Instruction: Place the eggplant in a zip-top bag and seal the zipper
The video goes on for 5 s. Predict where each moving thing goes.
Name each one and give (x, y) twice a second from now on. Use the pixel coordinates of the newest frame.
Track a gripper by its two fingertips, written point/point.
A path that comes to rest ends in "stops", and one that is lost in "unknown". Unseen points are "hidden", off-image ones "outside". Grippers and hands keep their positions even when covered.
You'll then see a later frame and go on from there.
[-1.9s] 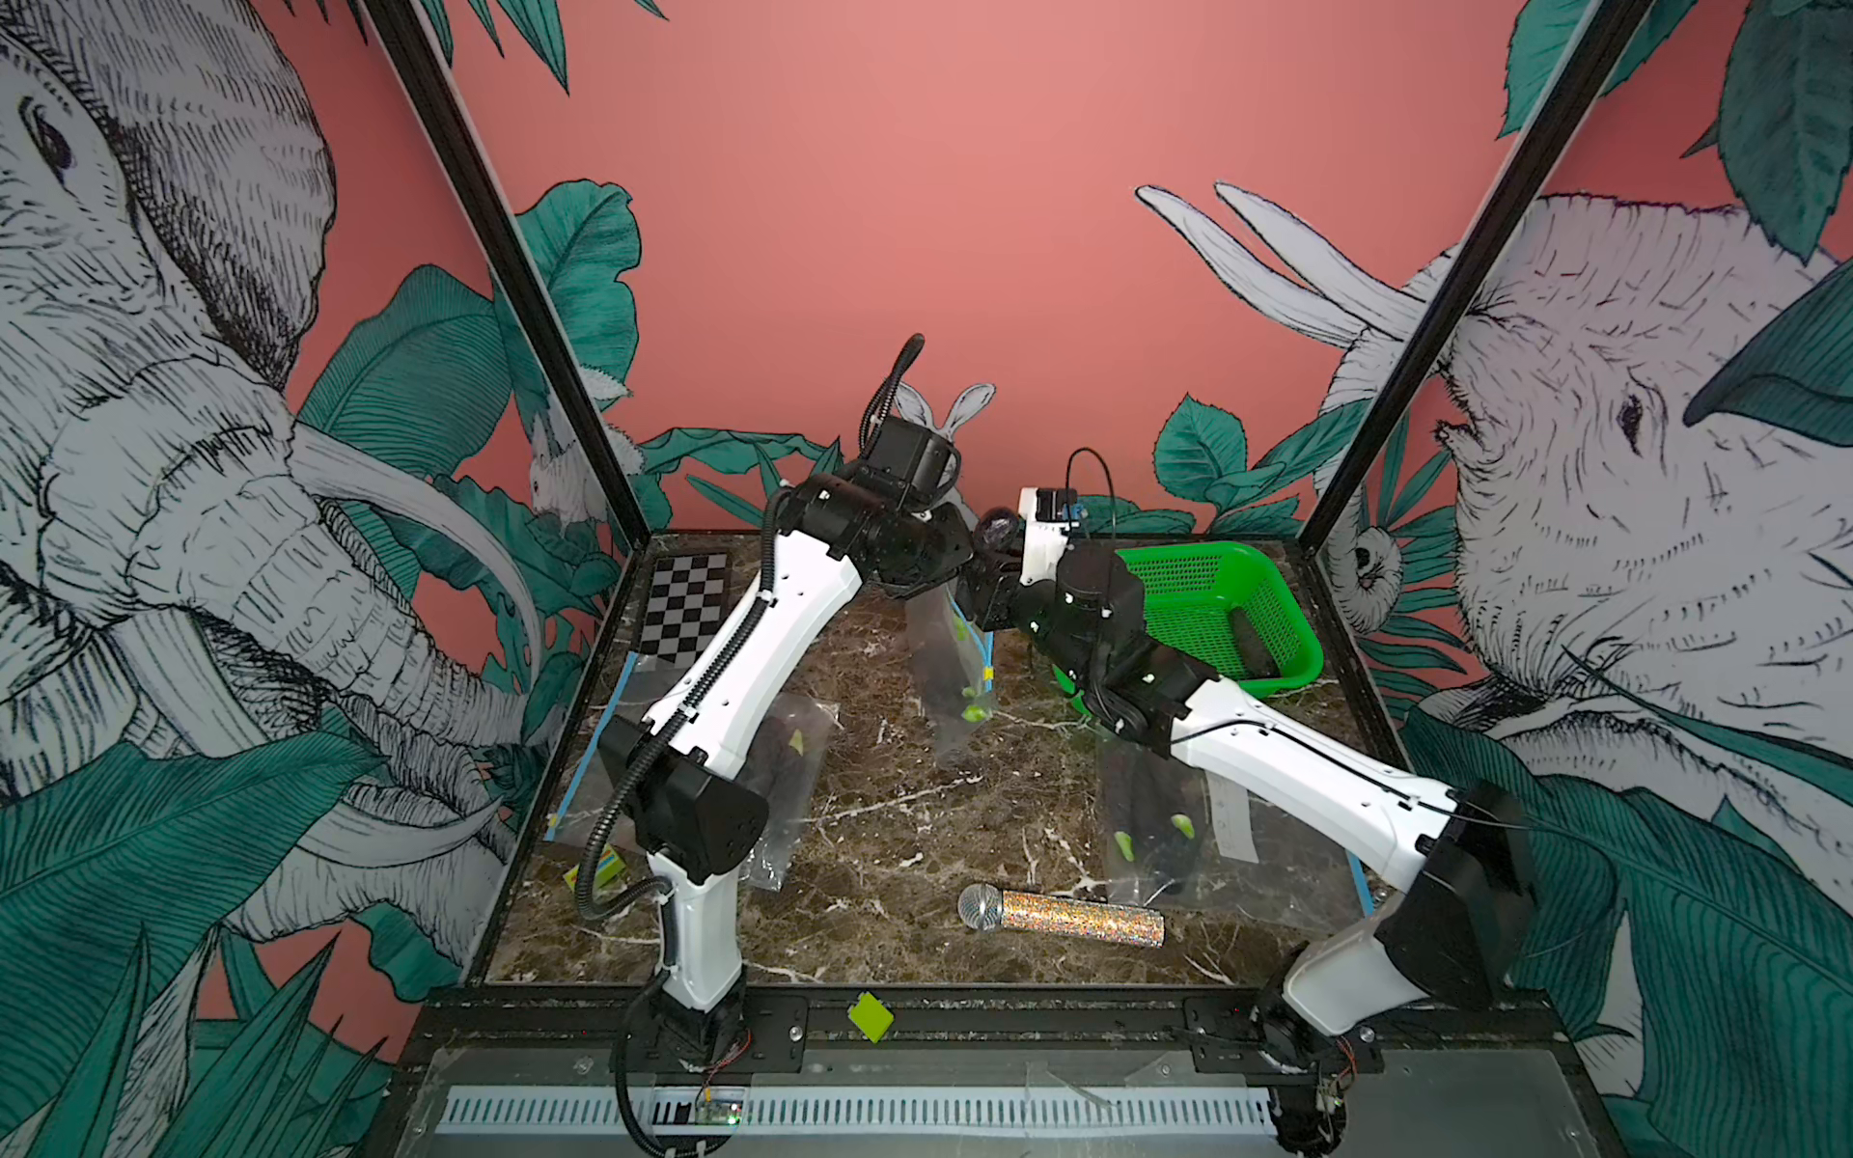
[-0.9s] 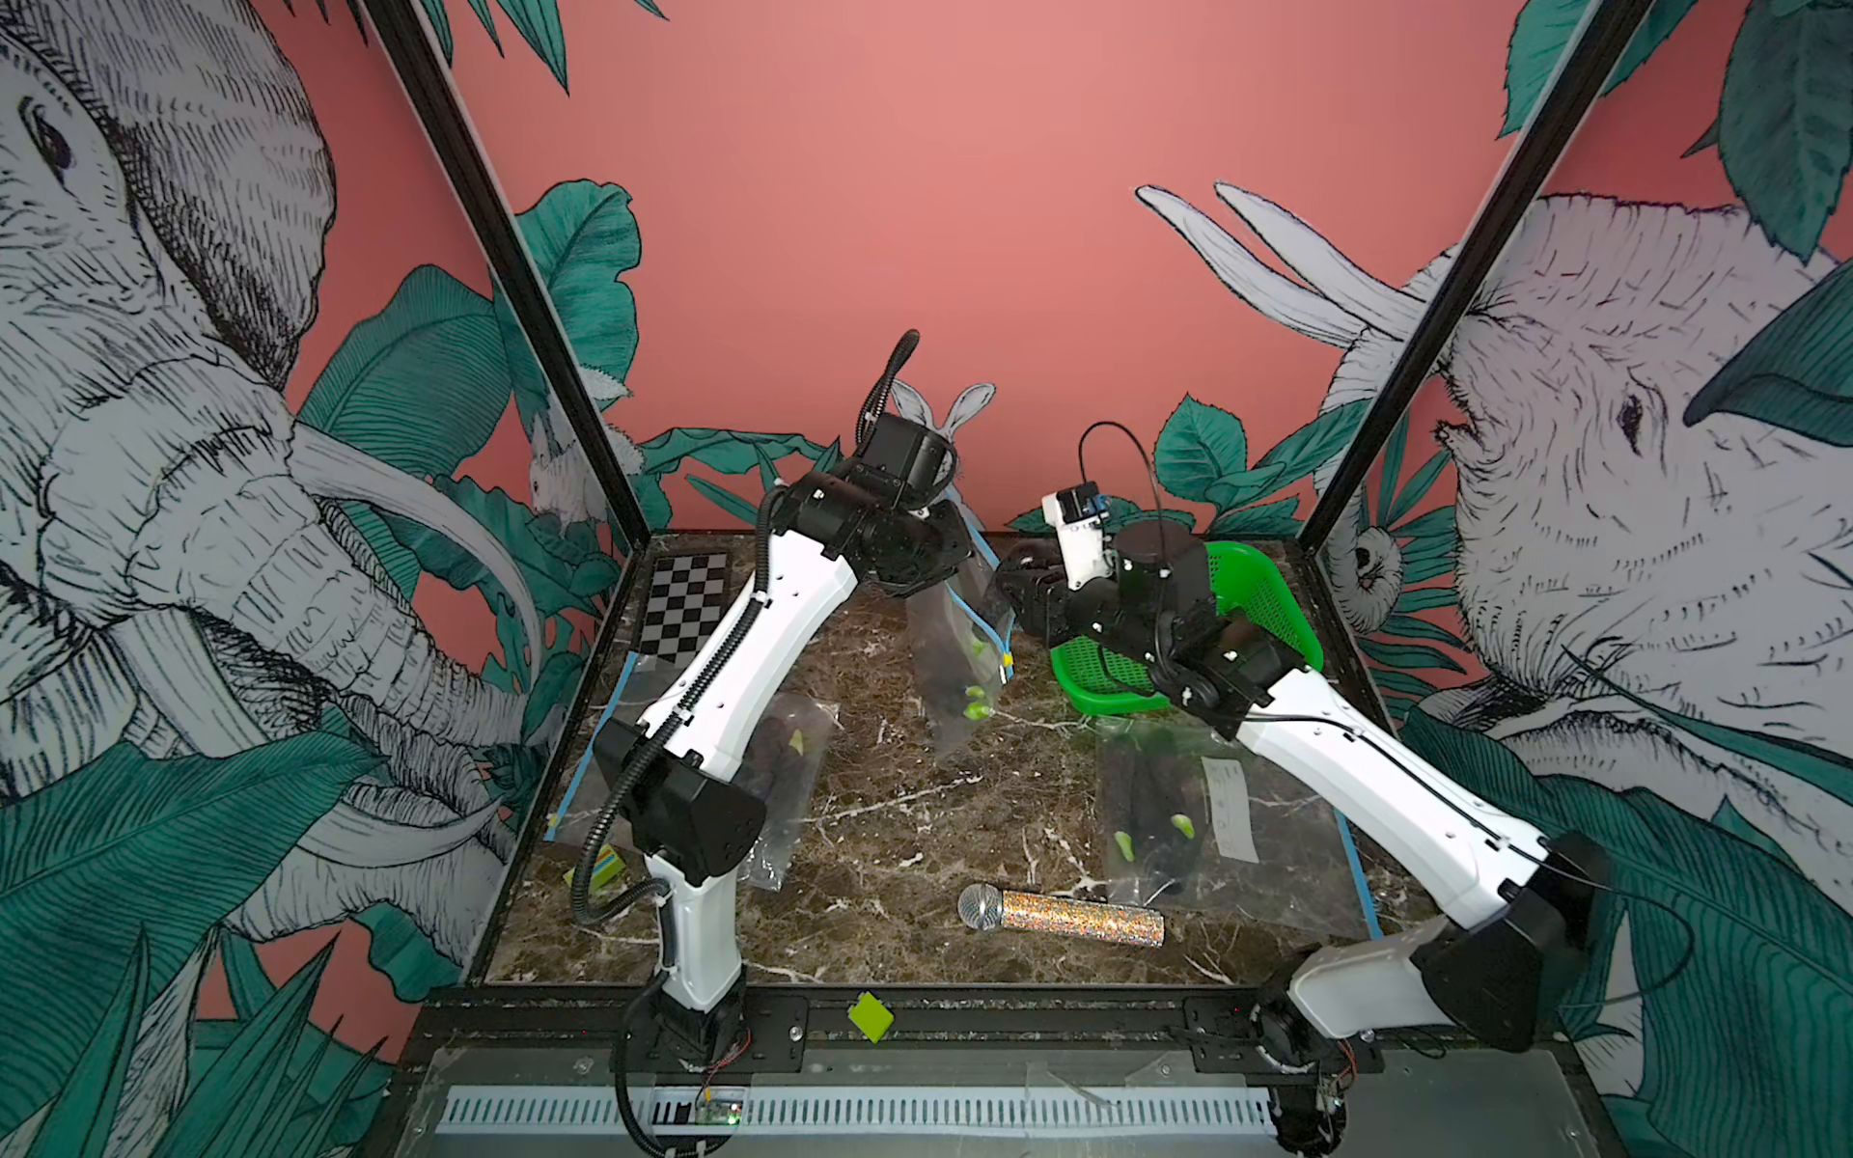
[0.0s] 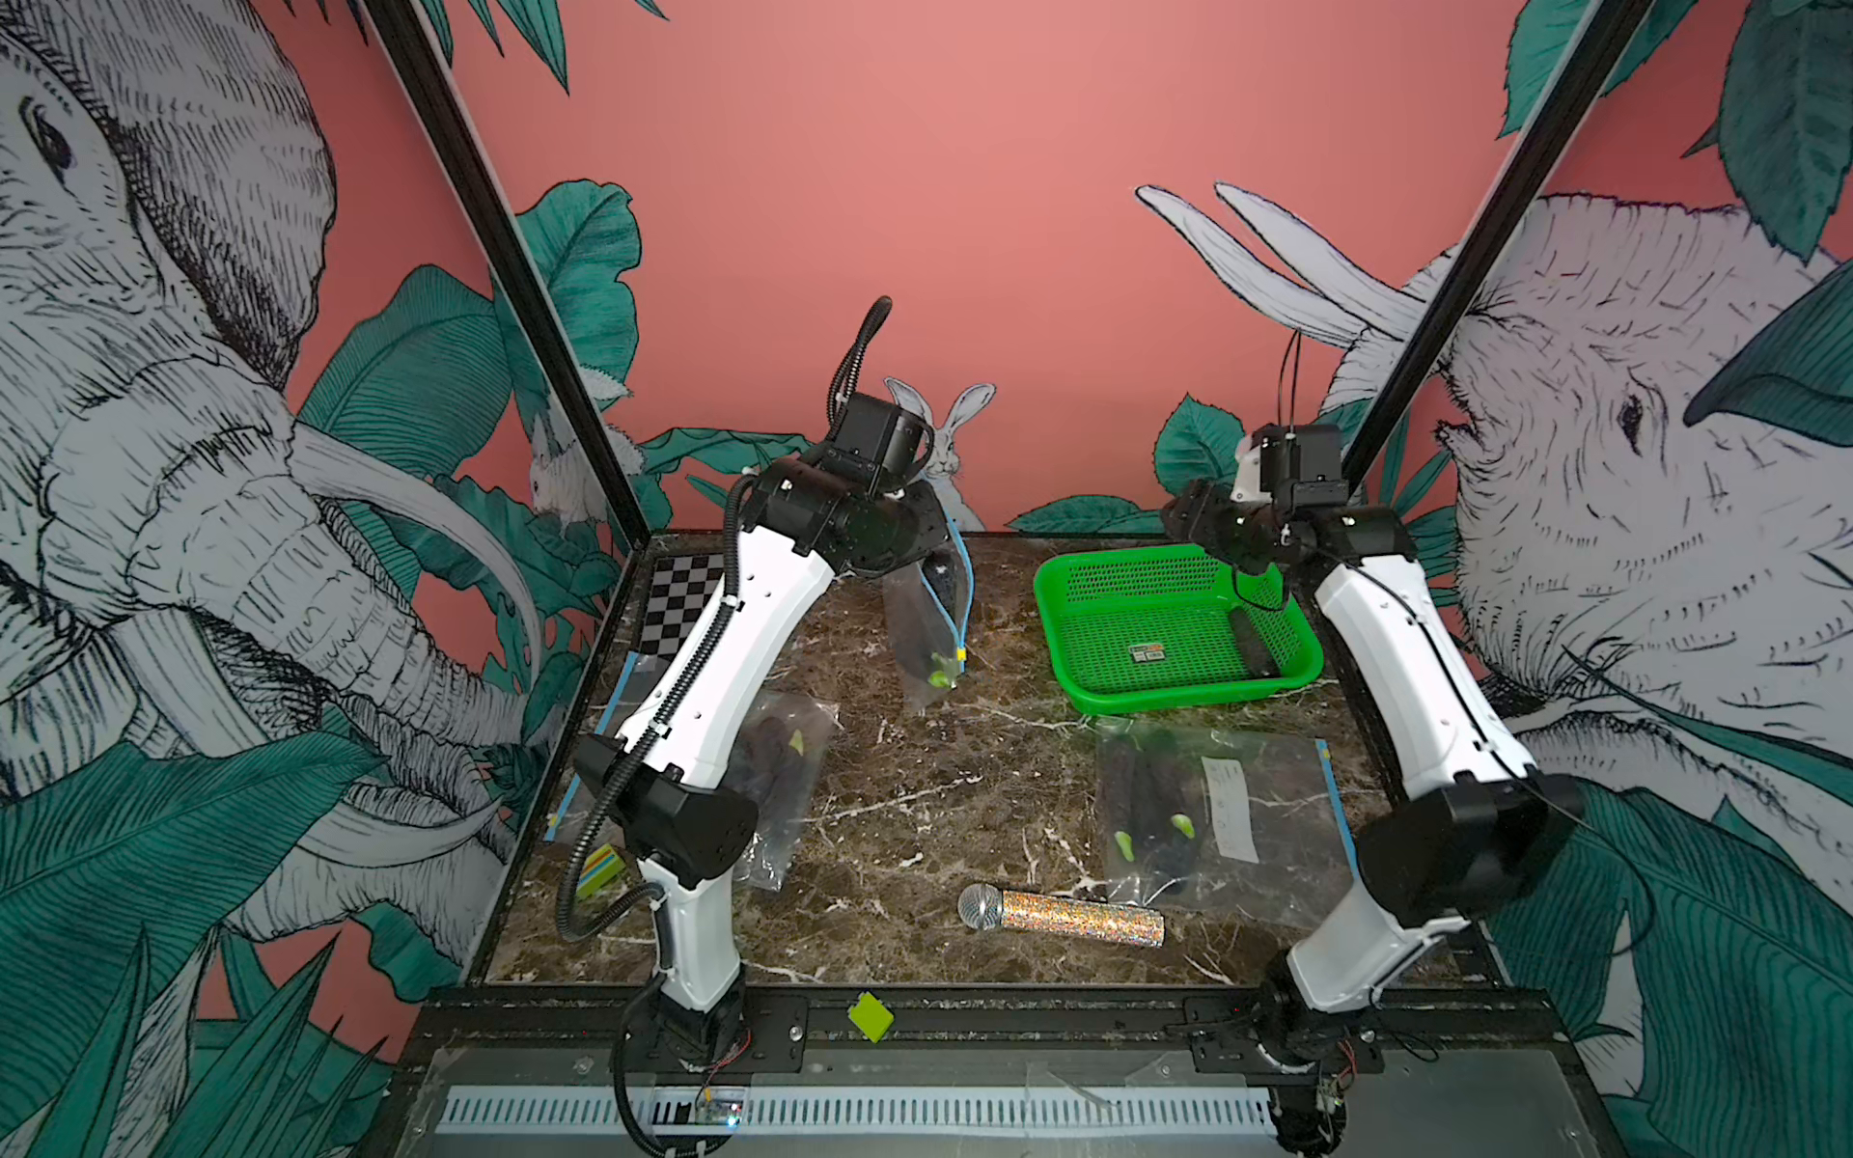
dark eggplant with green stem: (1251, 640) (1251, 640) (1251, 640) (1243, 642) (1236, 643) (1228, 642) (1223, 632) (1175, 576) (1042, 491) (974, 530) (961, 578)
dark eggplant with green stem: (938, 617) (947, 637) (938, 637) (943, 639) (948, 640) (950, 640) (949, 640) (947, 640) (950, 645) (947, 655) (927, 657)
robot's right gripper: (1158, 513)/(1203, 537) (1186, 607)/(1228, 614) (1208, 620)/(1249, 623) (1223, 637)/(1264, 643) (1211, 646)/(1245, 653) (1212, 647)/(1228, 651) (1211, 619)/(1227, 625) (1152, 578)/(1166, 584) (1003, 504)/(1015, 505) (945, 533)/(959, 534) (939, 595)/(957, 590)

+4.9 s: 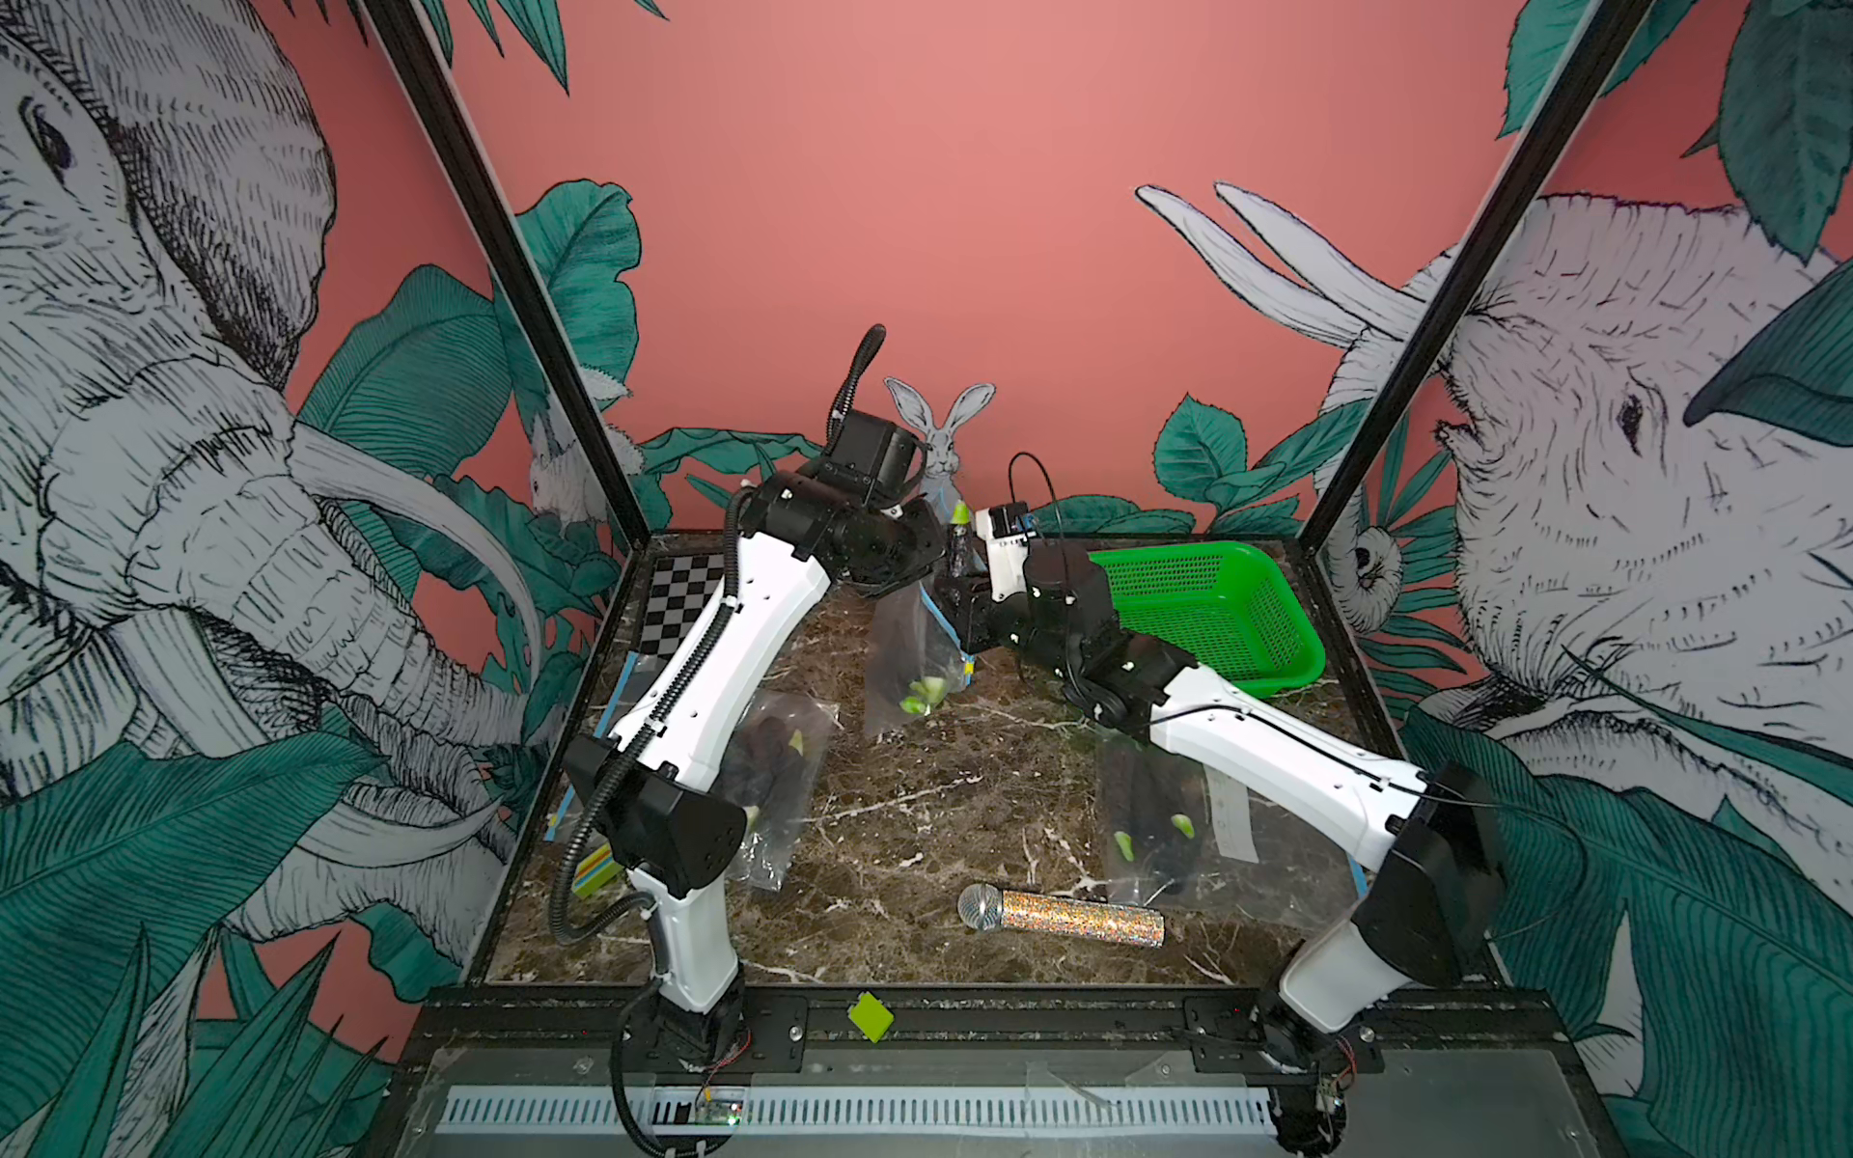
clear zip-top bag with blue zipper: (918, 637) (926, 630) (913, 613) (917, 612) (922, 612) (923, 609) (925, 608) (927, 608) (931, 610) (958, 634) (1040, 708)
dark eggplant with green stem: (964, 573) (939, 608) (910, 612) (904, 616) (908, 616) (911, 614) (913, 614) (915, 614) (920, 620) (949, 663) (1045, 745)
dark eggplant with green stem: (926, 657) (931, 653) (919, 641) (923, 637) (927, 634) (929, 630) (930, 628) (932, 628) (937, 633) (964, 665) (1059, 734)
robot's left gripper: (931, 562)/(931, 562) (931, 560)/(931, 560) (907, 547)/(907, 547) (889, 533)/(889, 533) (894, 527)/(894, 527) (901, 523)/(901, 523) (905, 523)/(905, 523) (908, 520)/(908, 520) (909, 518)/(909, 518) (902, 519)/(920, 490) (935, 430)/(981, 434)
robot's right gripper: (938, 585)/(955, 582) (943, 578)/(975, 567) (1007, 643)/(1033, 627) (980, 680)/(999, 652) (947, 657)/(963, 633) (942, 650)/(958, 628) (946, 636)/(962, 618) (950, 647)/(969, 626) (960, 630)/(971, 620) (988, 617)/(988, 617) (1007, 610)/(1007, 610)

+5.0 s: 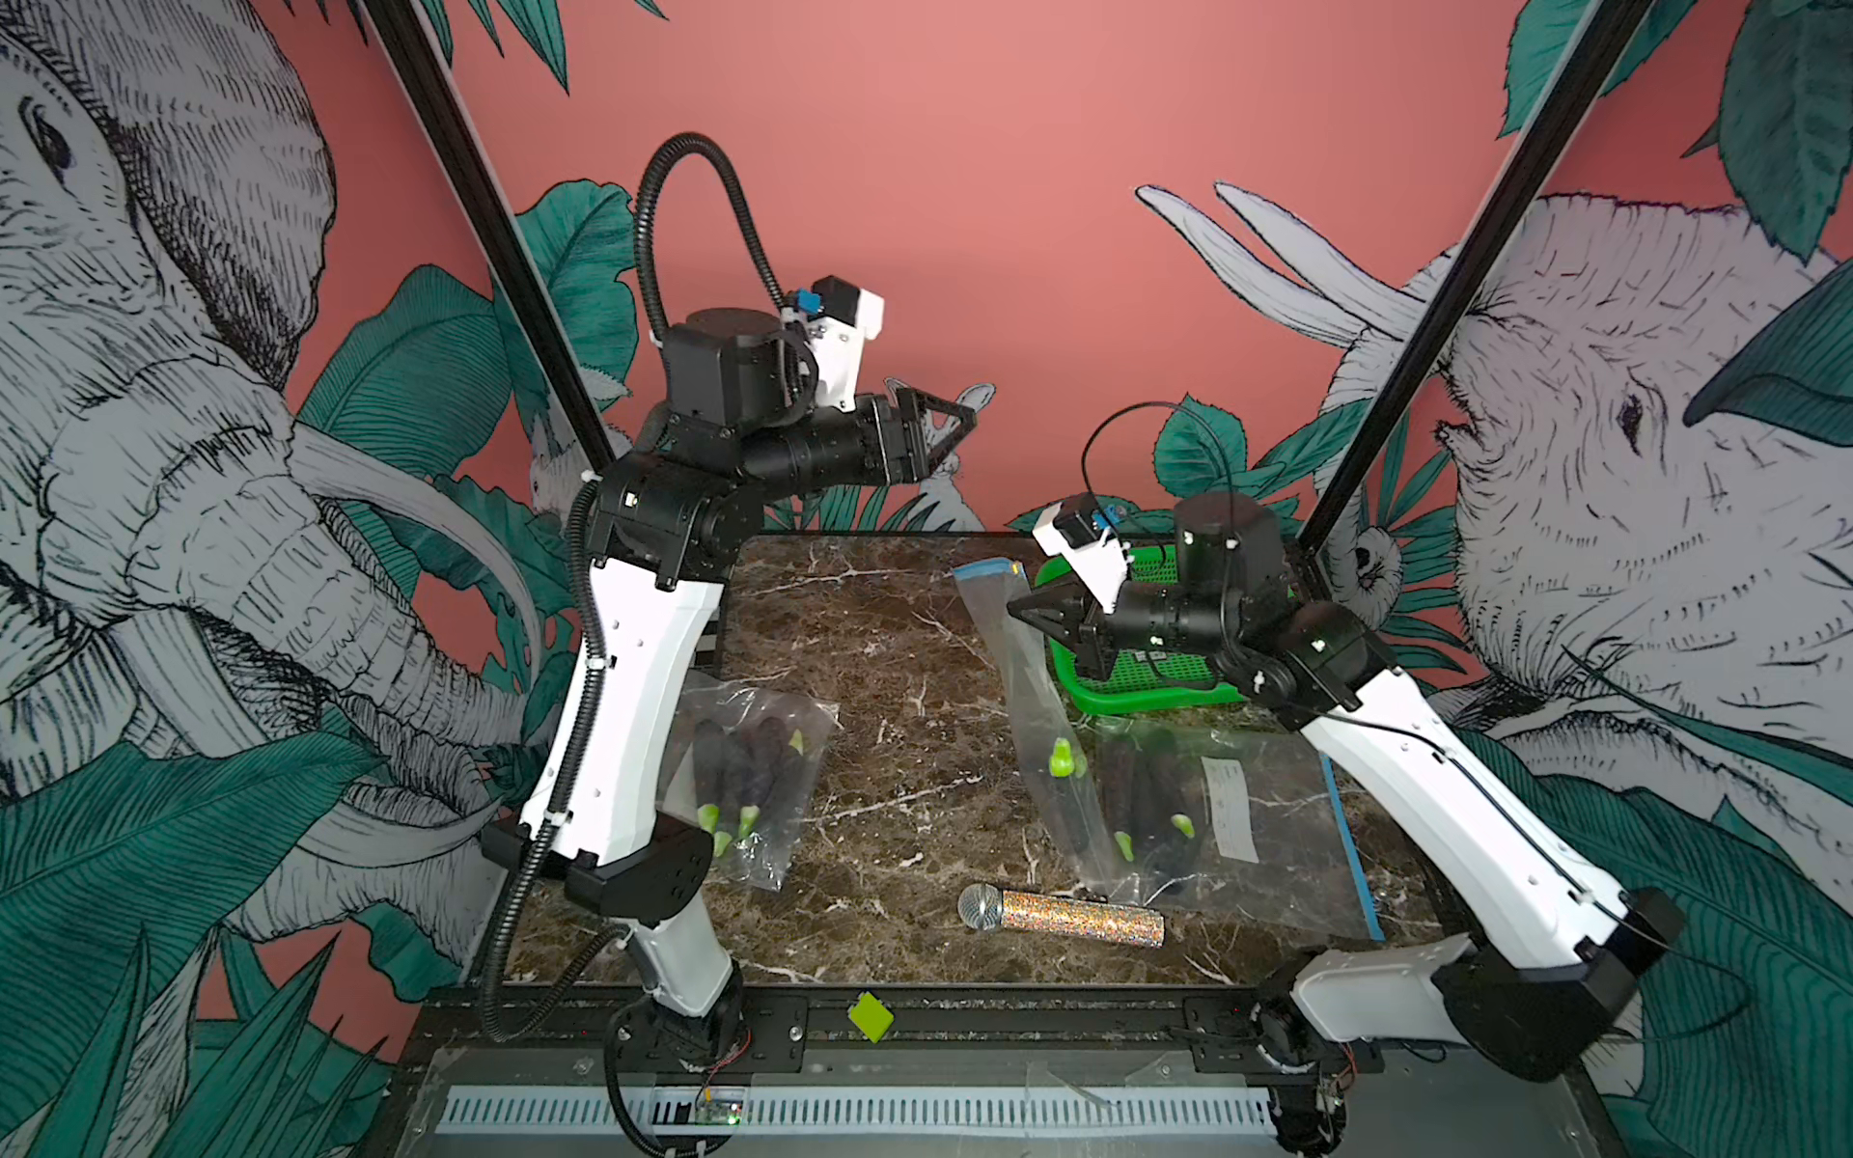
clear zip-top bag with blue zipper: (1045, 709) (967, 683) (967, 715) (973, 695) (973, 718) (973, 692) (969, 704) (959, 702) (947, 709) (958, 704) (985, 715)
dark eggplant with green stem: (1048, 747) (999, 724) (1016, 793) (1019, 747) (1019, 790) (1019, 744) (1013, 765) (1001, 753) (985, 755) (998, 753) (1023, 753)
dark eggplant with green stem: (1060, 735) (1051, 715) (1048, 779) (1048, 738) (1048, 782) (1048, 735) (1046, 754) (1040, 742) (1028, 736) (1038, 743) (1064, 728)
robot's left gripper: (926, 424)/(974, 422) (980, 549)/(992, 588) (985, 572)/(987, 628) (997, 572)/(1004, 615) (996, 589)/(999, 610) (999, 597)/(1000, 614) (1001, 603)/(1001, 623) (1001, 611)/(1001, 615) stops

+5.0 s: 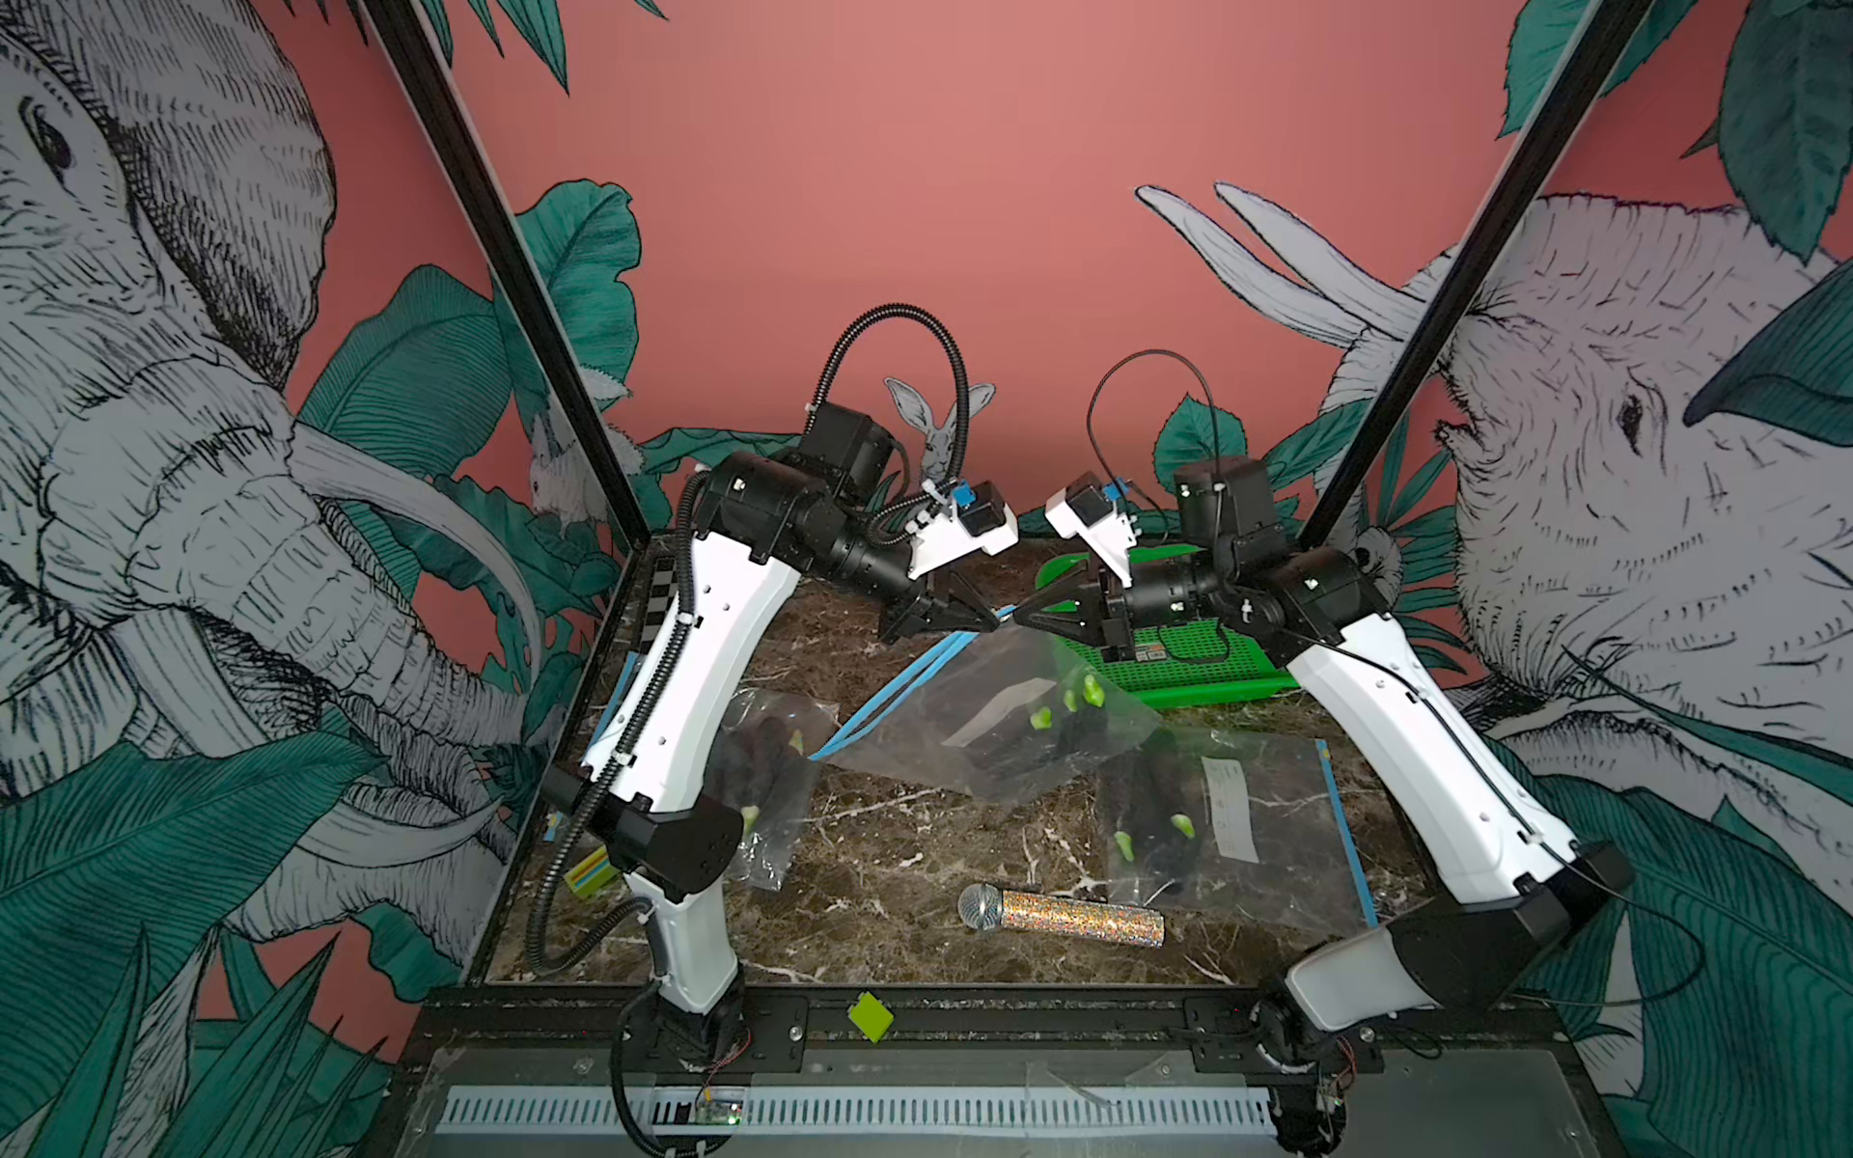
clear zip-top bag with blue zipper: (987, 715) (960, 710) (951, 711) (943, 712) (939, 710) (966, 690) (999, 675) (990, 676) (946, 675) (979, 653) (949, 666)
dark eggplant with green stem: (1025, 753) (1001, 761) (990, 760) (981, 759) (977, 758) (978, 746) (985, 739) (953, 741) (898, 742) (963, 738) (944, 727)
dark eggplant with green stem: (1065, 727) (1038, 748) (1030, 746) (1024, 742) (1022, 743) (1045, 729) (1071, 717) (1042, 719) (969, 714) (997, 691) (968, 688)
robot's left gripper: (993, 621)/(993, 624) (979, 626)/(980, 629) (978, 626)/(978, 629) (978, 624)/(978, 627) (975, 619)/(975, 622) (968, 614)/(969, 617) (944, 619)/(944, 622) (923, 624)/(924, 627) (912, 624)/(913, 627) (934, 598)/(935, 600) (924, 592)/(927, 592)
robot's right gripper: (1017, 615)/(1017, 615) (1022, 613)/(1024, 596) (996, 619)/(995, 600) (983, 621)/(983, 609) (988, 610)/(988, 610) (1036, 587)/(1036, 587) (1110, 565)/(1110, 565) (1170, 545)/(1170, 545) (1117, 562)/(1123, 545) (1068, 577)/(1076, 561) (1055, 589)/(1067, 576)

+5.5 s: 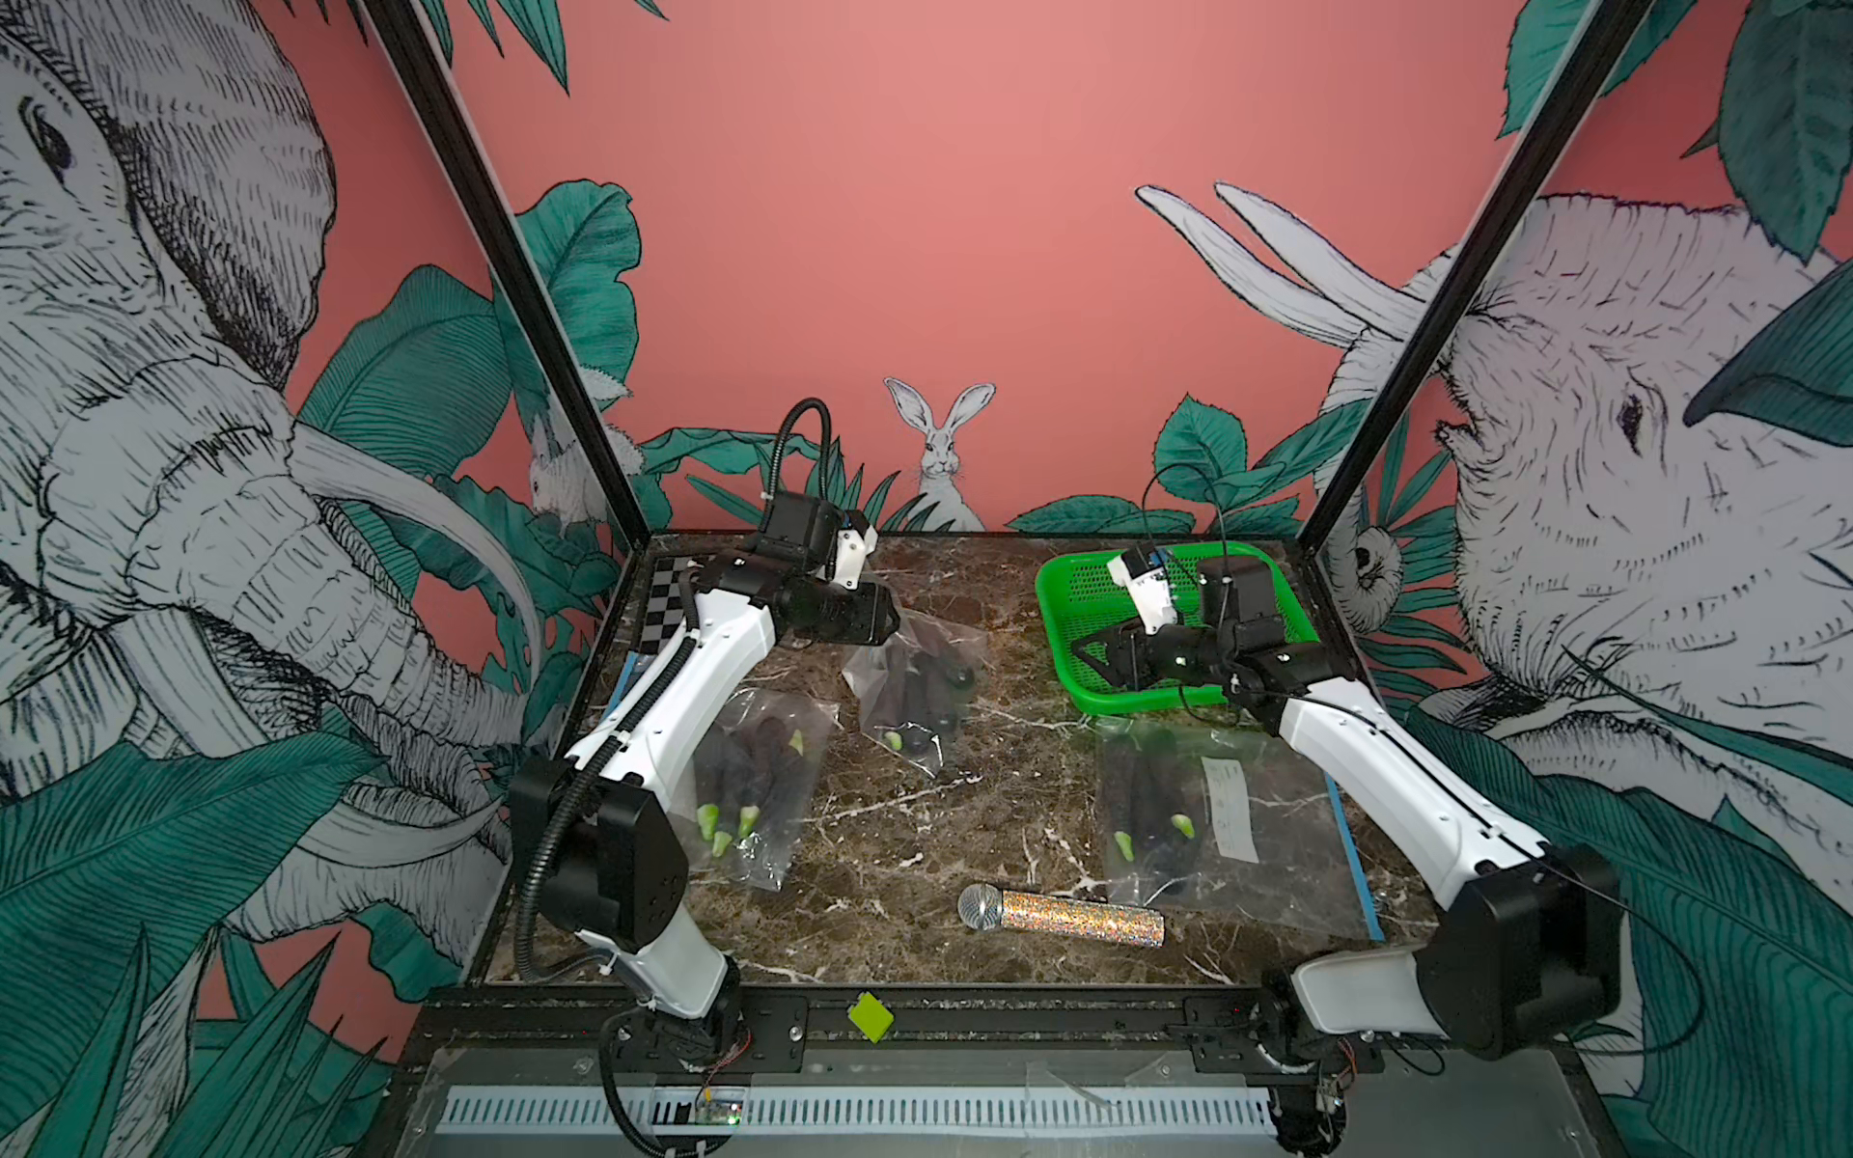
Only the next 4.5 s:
clear zip-top bag with blue zipper: (912, 683) (892, 678) (872, 673) stops
robot's left gripper: (866, 622)/(899, 623) (766, 612)/(838, 616) (700, 692)/(770, 688) (695, 692)/(764, 687) (708, 685)/(776, 685) stops
robot's right gripper: (1074, 645)/(1095, 638) (1181, 668)/(1211, 671) (1233, 672)/(1269, 678) (1232, 667)/(1272, 674) (1192, 672)/(1259, 677) (1192, 676)/(1259, 679) (1199, 671)/(1269, 675) (1207, 690)/(1277, 694) (1194, 703)/(1263, 705) (1187, 698)/(1253, 699)

